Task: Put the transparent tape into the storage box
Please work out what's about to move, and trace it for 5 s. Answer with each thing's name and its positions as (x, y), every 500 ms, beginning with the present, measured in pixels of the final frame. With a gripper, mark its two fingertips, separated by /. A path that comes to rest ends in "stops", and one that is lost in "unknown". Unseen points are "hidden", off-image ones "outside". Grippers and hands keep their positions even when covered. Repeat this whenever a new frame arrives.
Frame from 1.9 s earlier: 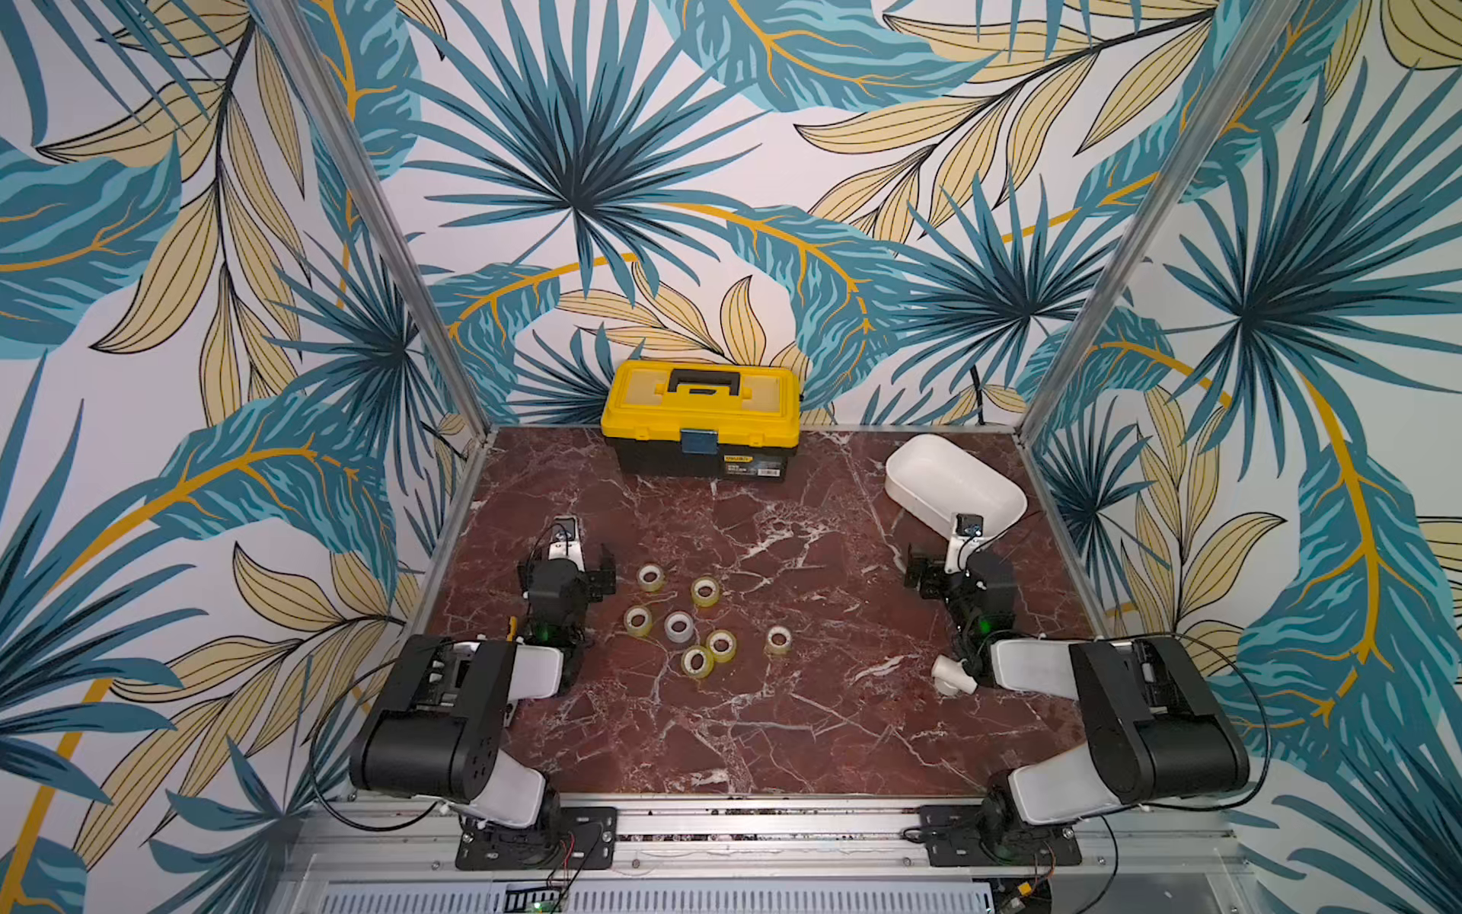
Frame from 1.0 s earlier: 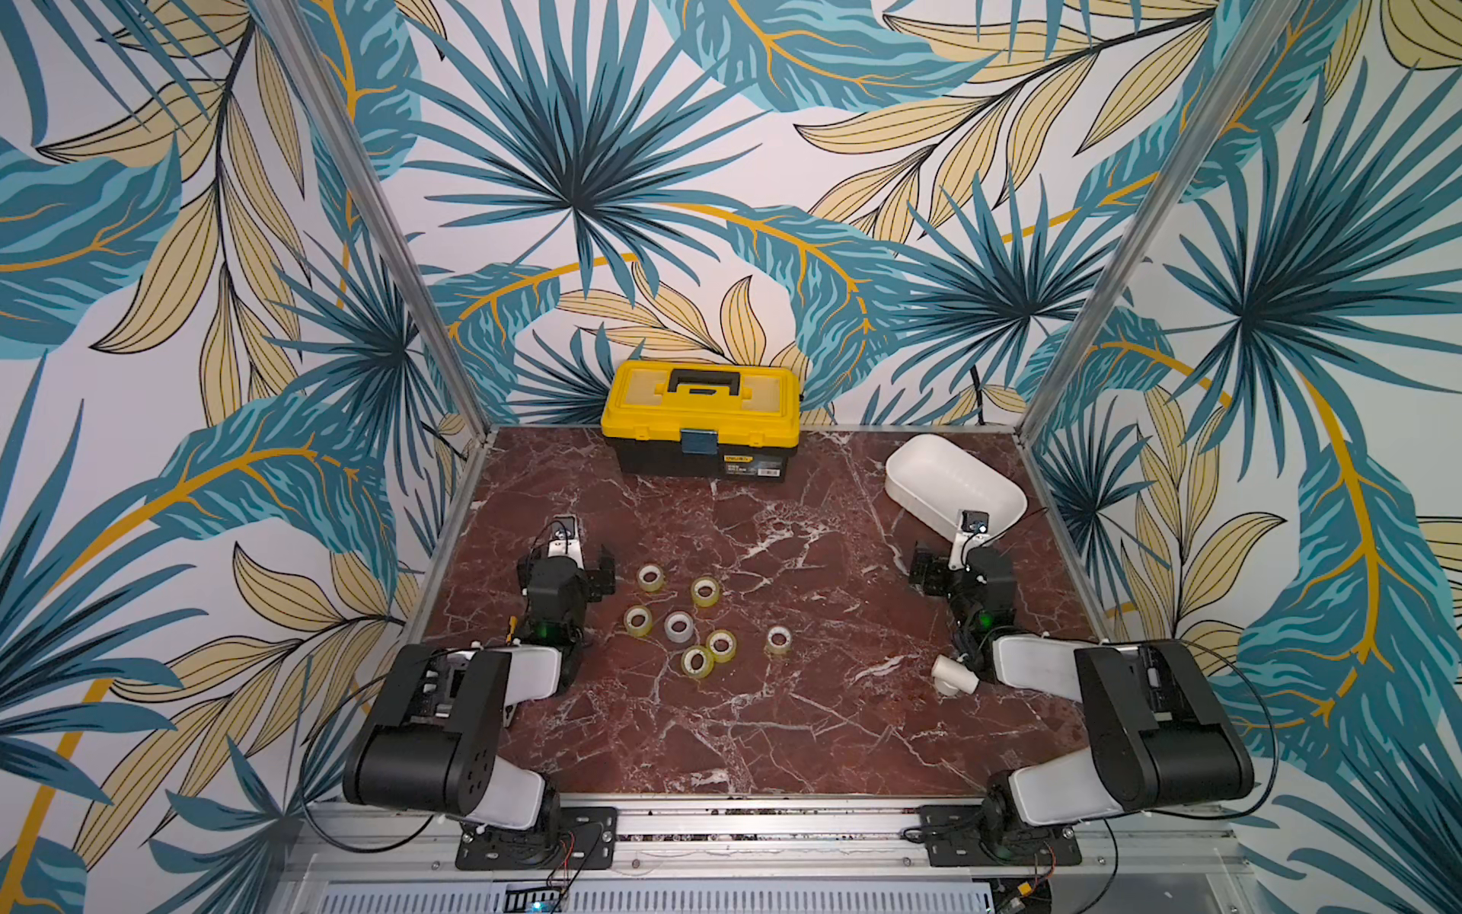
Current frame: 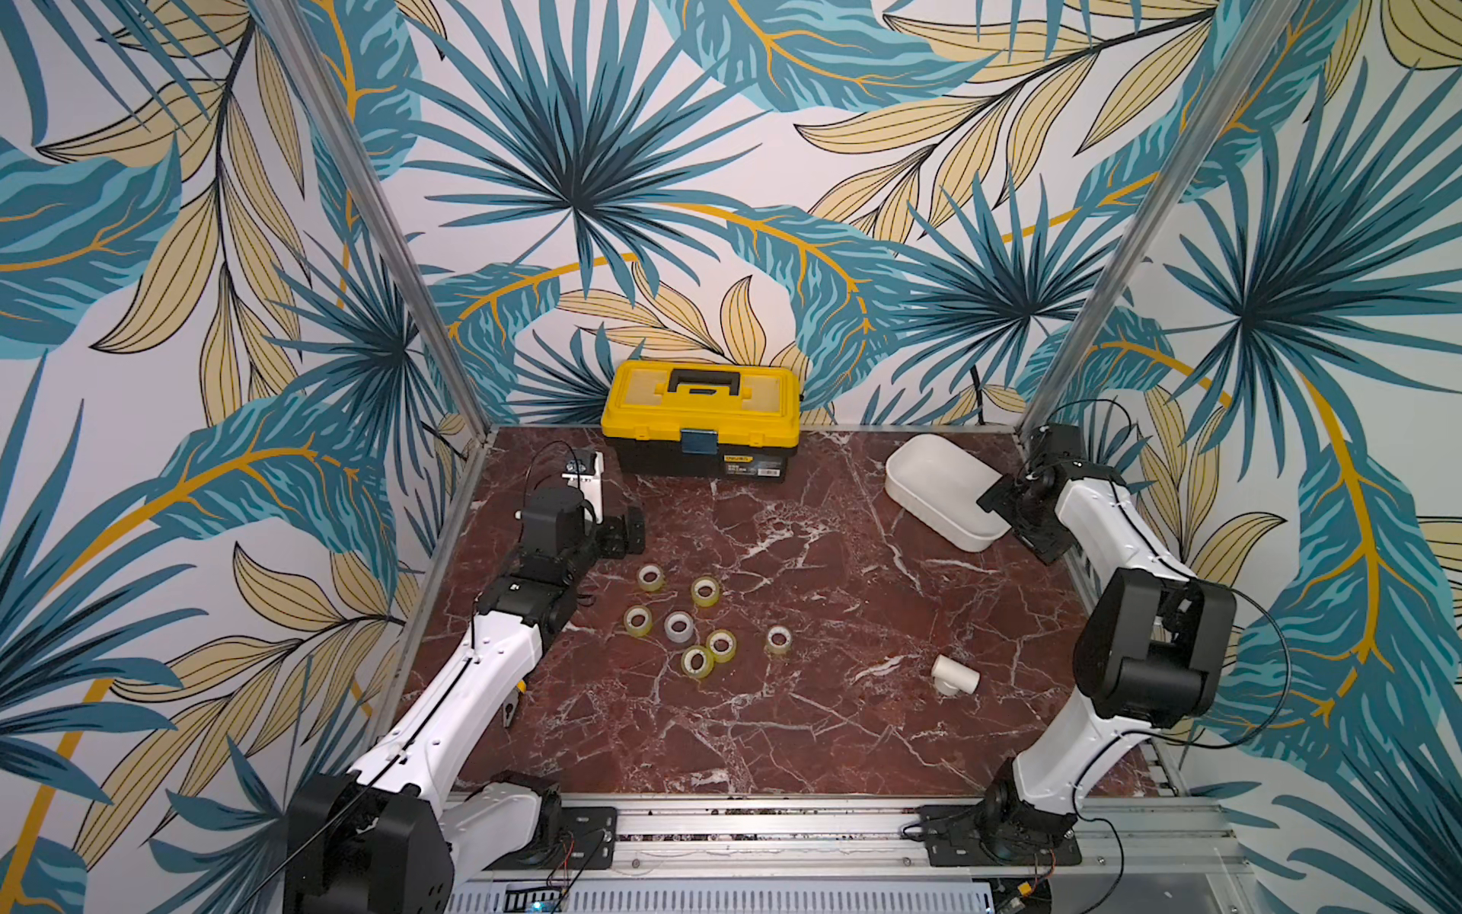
white storage box: (955, 489) (948, 491) (941, 501) (878, 544) (822, 562) (802, 560) stops
robot's left gripper: (580, 501)/(641, 505) (596, 513)/(654, 515) (608, 514)/(665, 517) (635, 507)/(694, 512) (647, 529)/(705, 531) (647, 534)/(704, 536) (647, 538)/(704, 540) (629, 551)/(687, 547) (594, 591)/(648, 576) (609, 594)/(656, 579) (606, 592)/(647, 579)
robot's right gripper: (991, 510)/(1035, 550) (987, 533)/(1000, 547) (989, 539)/(992, 542) (952, 565)/(956, 567) (893, 579)/(896, 580) (870, 578)/(874, 579) (867, 577)/(879, 580) (848, 549)/(895, 564) (843, 534)/(897, 546) stops

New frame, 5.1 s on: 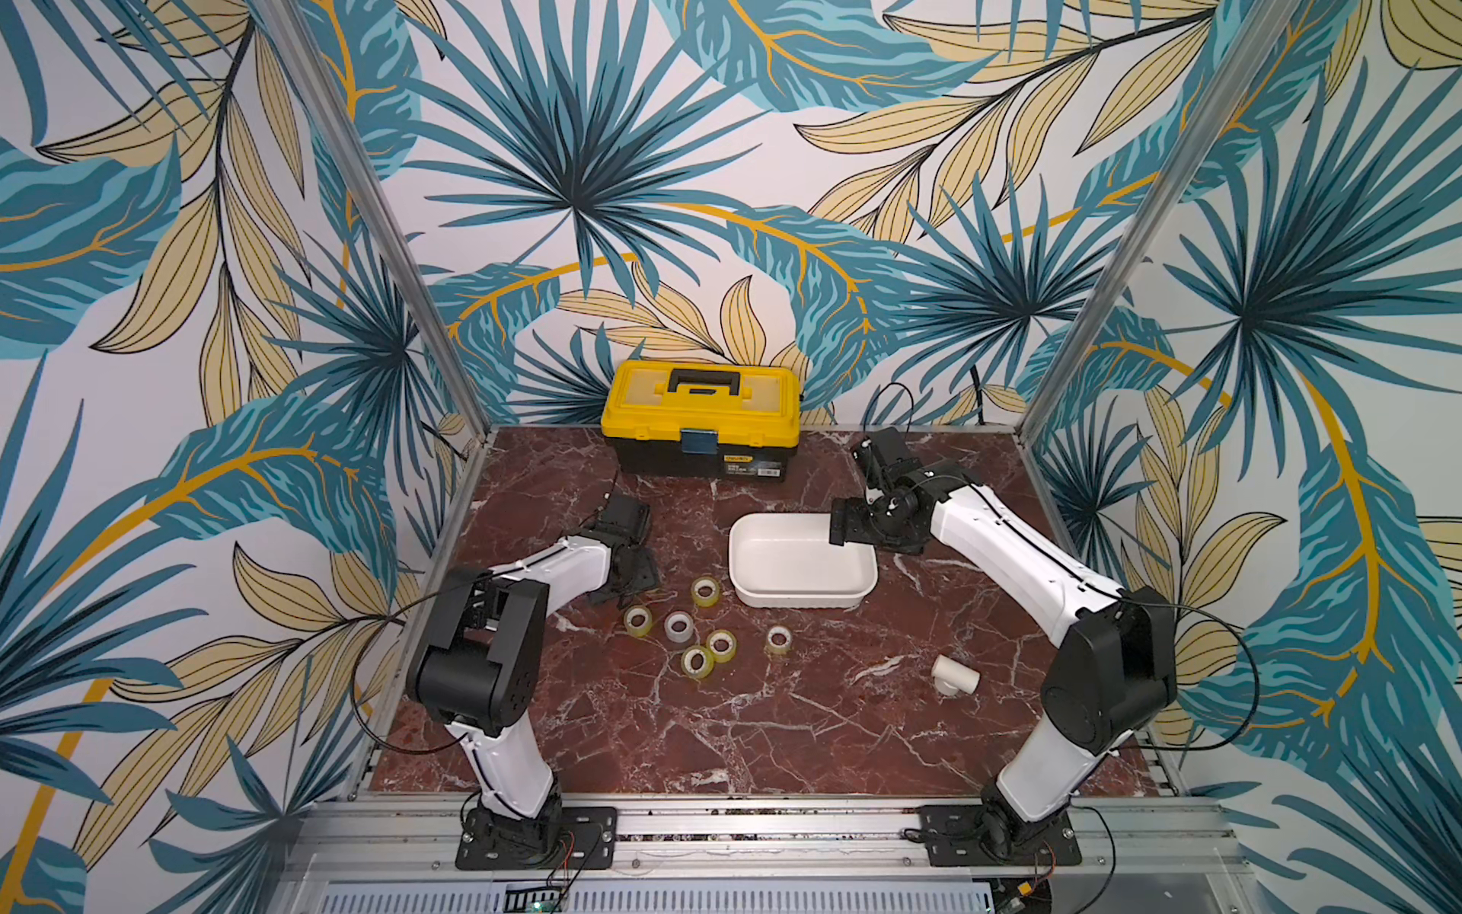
robot's left gripper: (607, 591)/(645, 579) (624, 579)/(626, 578) (650, 510)/(652, 509) (765, 504)/(767, 505) (805, 543)/(807, 544) (824, 536)/(826, 537) (819, 540)/(837, 543) (808, 525)/(836, 529) (679, 516)/(714, 514) (612, 616)/(644, 606) (616, 615)/(643, 604)
robot's right gripper: (834, 534)/(889, 541) (833, 534)/(891, 542) (838, 530)/(897, 538) (850, 520)/(911, 530) (856, 531)/(917, 542) (850, 534)/(910, 546) (848, 537)/(908, 547) (845, 538)/(905, 547) (812, 567)/(869, 564) (771, 614)/(825, 600) (766, 607)/(822, 595)

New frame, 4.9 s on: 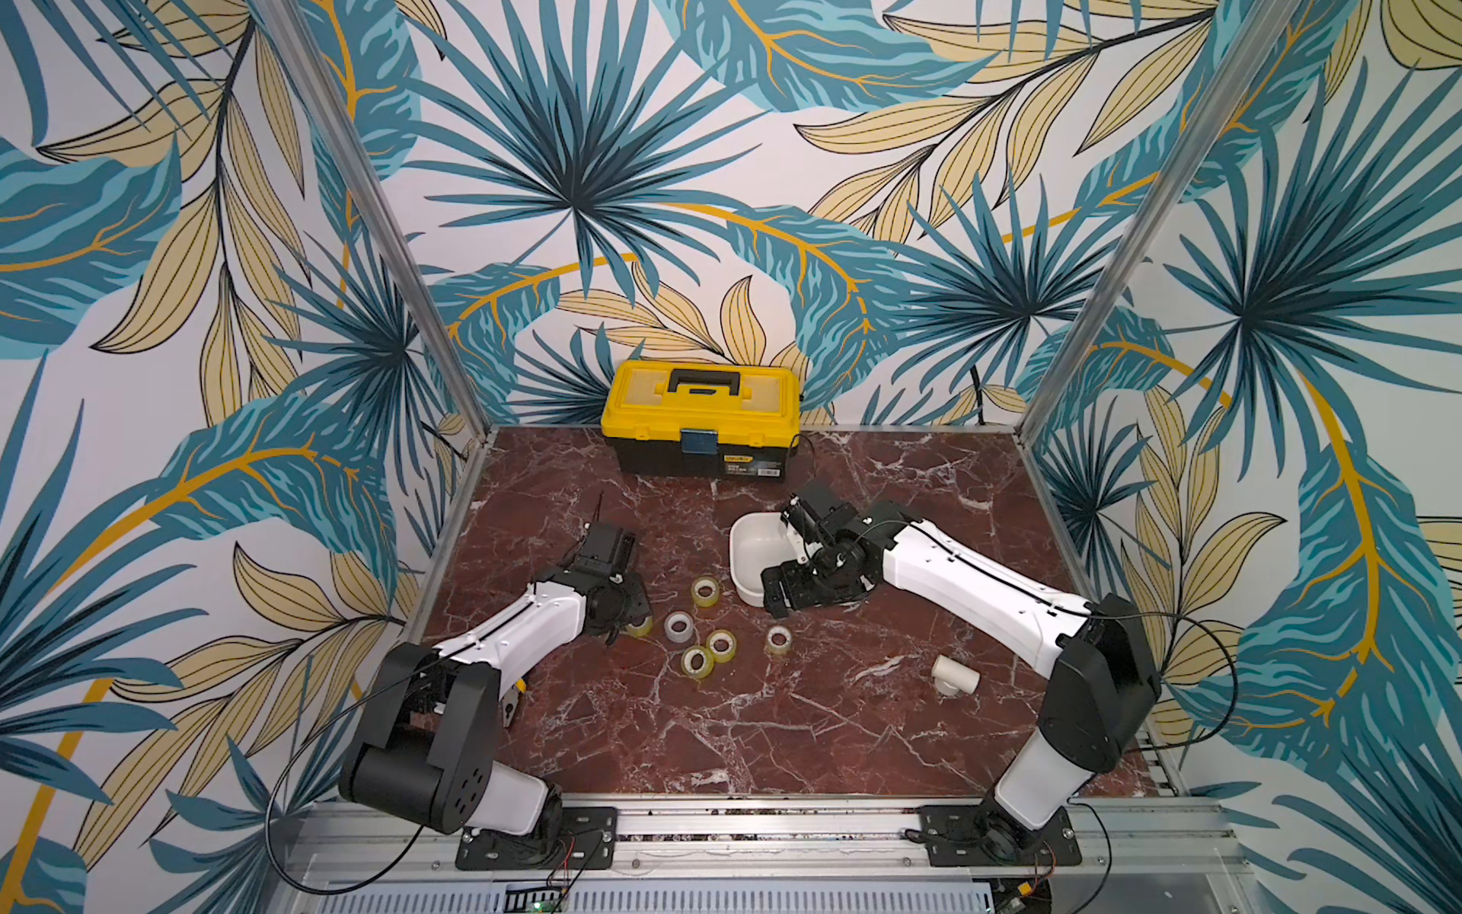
robot's left gripper: (615, 614)/(643, 603) (609, 630)/(635, 619) (618, 624)/(629, 619) (618, 625)/(624, 622) (621, 590)/(627, 588) (739, 532)/(745, 532) (779, 548)/(785, 549) (791, 552)/(796, 553) stops
robot's right gripper: (766, 607)/(822, 595) (764, 609)/(820, 597) (764, 603)/(820, 590) (765, 598)/(822, 586) (764, 578)/(822, 567) (817, 531)/(880, 532) (836, 545)/(898, 549) (840, 553)/(901, 558) stops

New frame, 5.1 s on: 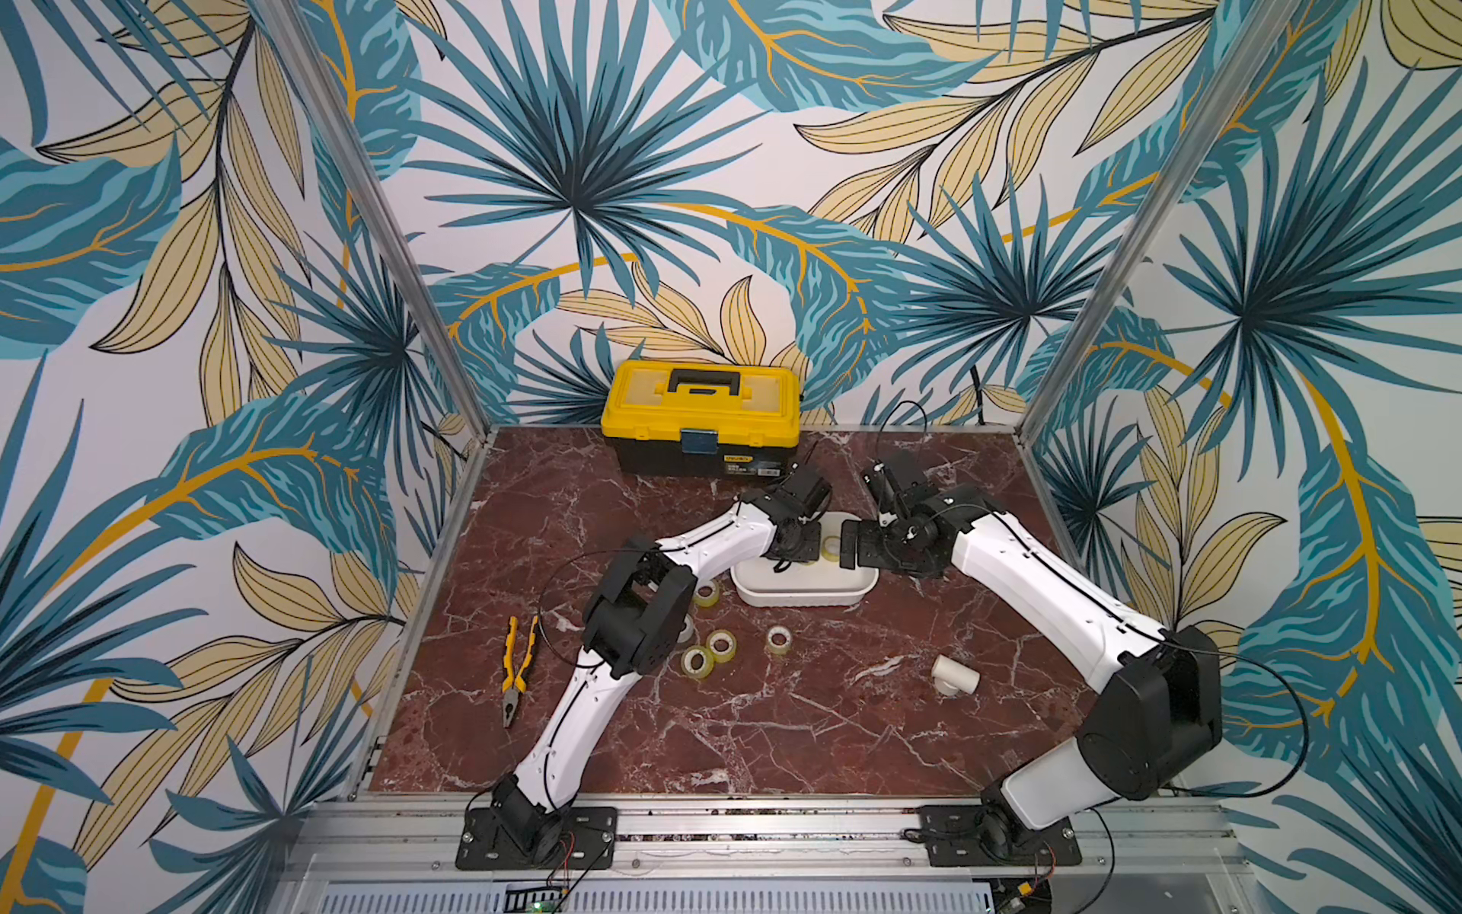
robot's left gripper: (796, 550)/(806, 550) (789, 534)/(815, 536) (715, 528)/(758, 529) (642, 617)/(684, 610) (647, 624)/(684, 617) (646, 631)/(681, 624) (662, 619)/(664, 619) (655, 601)/(661, 600) (652, 601)/(658, 600) (653, 589)/(658, 588) (658, 568)/(664, 567)
robot's right gripper: (846, 554)/(906, 561) (841, 553)/(901, 559) (809, 581)/(866, 576) (779, 619)/(833, 607) (770, 625)/(824, 612) (769, 627)/(823, 615) (769, 630)/(819, 618) (774, 639)/(804, 630) (776, 637)/(797, 630) (776, 644)/(783, 641) (780, 648)/(787, 645)

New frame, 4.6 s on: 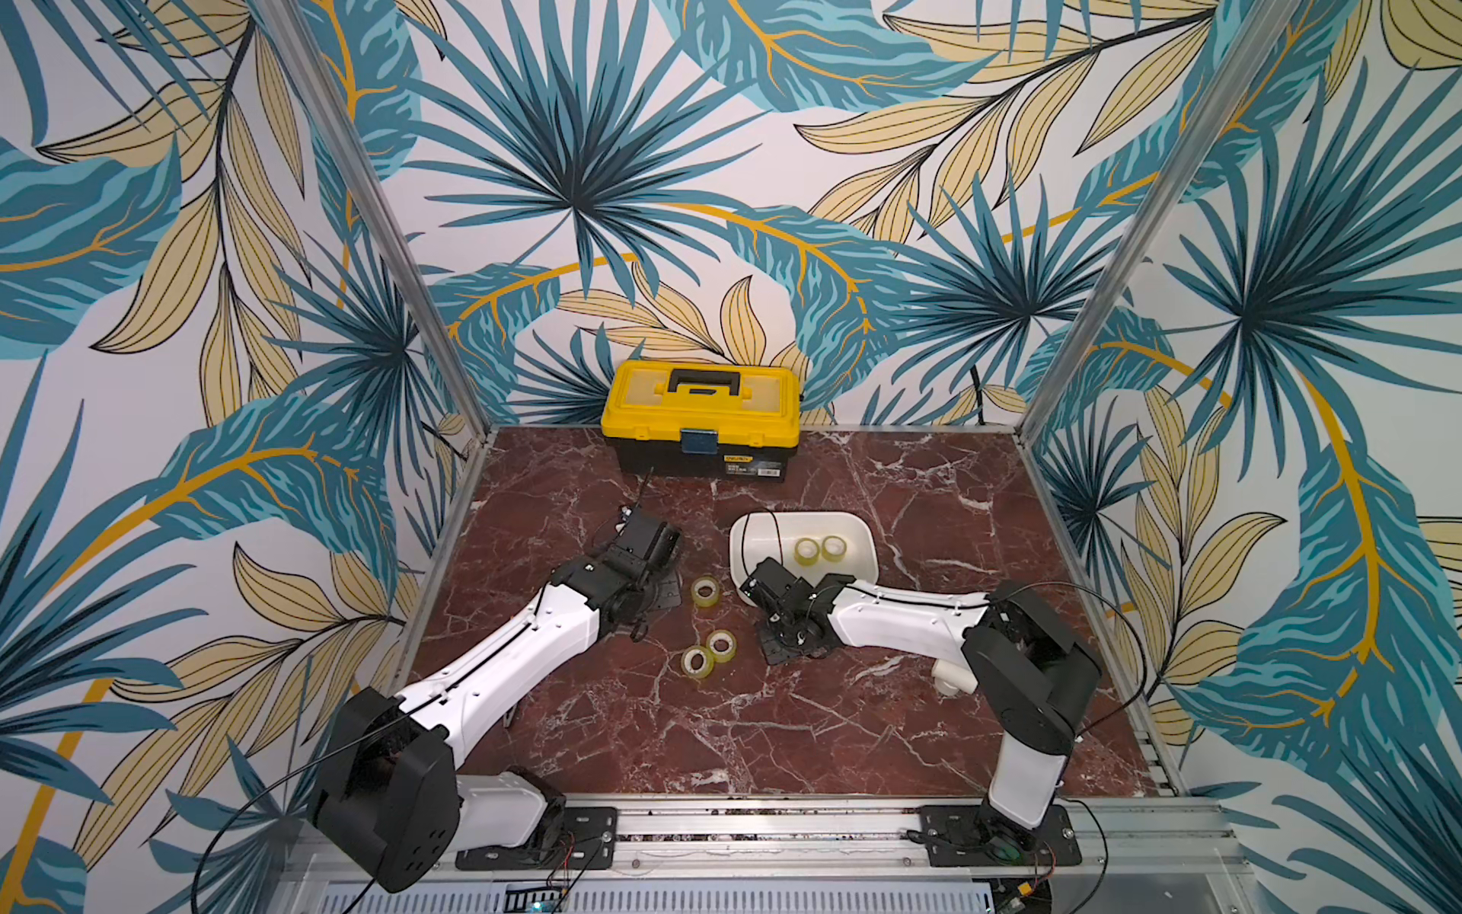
robot's left gripper: (652, 585)/(658, 584) (673, 547)/(679, 546) (759, 540)/(764, 541) (774, 545)/(778, 546) (774, 544)/(779, 545) (772, 541)/(777, 542) (763, 547)/(780, 549) (760, 538)/(787, 540) (718, 495)/(777, 499) (696, 520)/(756, 523) (692, 520)/(751, 523)
robot's right gripper: (776, 644)/(783, 641) (786, 647)/(792, 645) (820, 640)/(827, 638) (862, 600)/(870, 599) (859, 596)/(867, 595) (857, 599)/(864, 598) (858, 598)/(866, 597) (855, 589)/(863, 588) (846, 570)/(853, 570) stops

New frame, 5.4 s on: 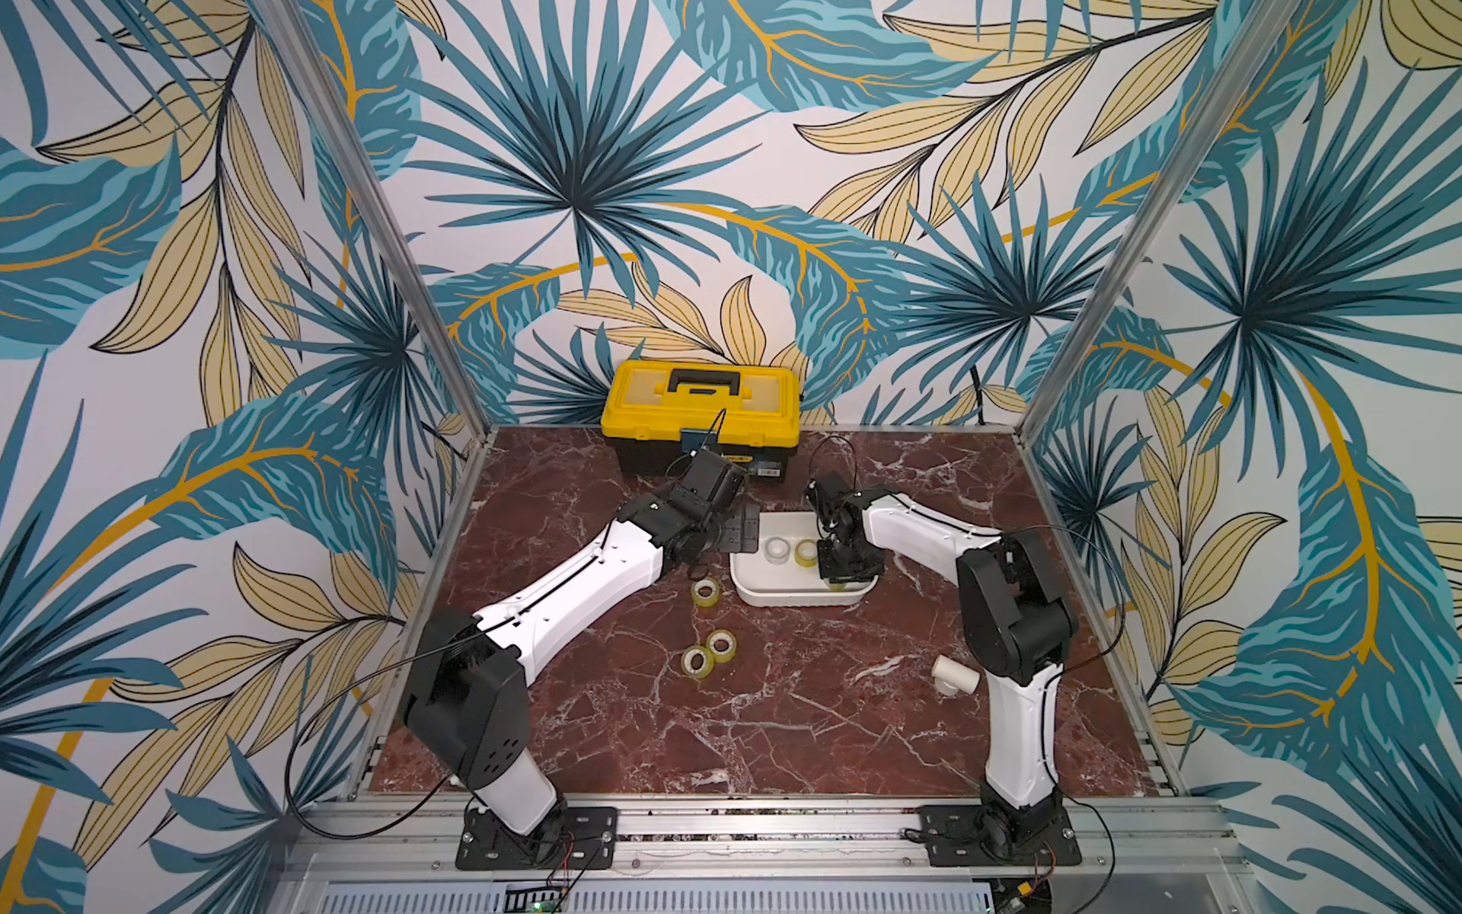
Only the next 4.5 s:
robot's left gripper: (690, 523)/(749, 525) (679, 548)/(735, 545) (671, 589)/(721, 585) (668, 588)/(713, 584) (658, 584)/(703, 579) (657, 600)/(691, 596) (674, 591)/(678, 591) (728, 511)/(734, 512) (756, 556)/(760, 558) (768, 582)/(773, 584)
robot's right gripper: (840, 578)/(854, 577) (833, 544)/(861, 544) (819, 544)/(847, 544) (805, 543)/(833, 541) (797, 539)/(825, 536) (795, 542)/(823, 539) (785, 544)/(831, 539) (795, 535)/(852, 534) (825, 514)/(881, 522) (826, 519)/(881, 529)

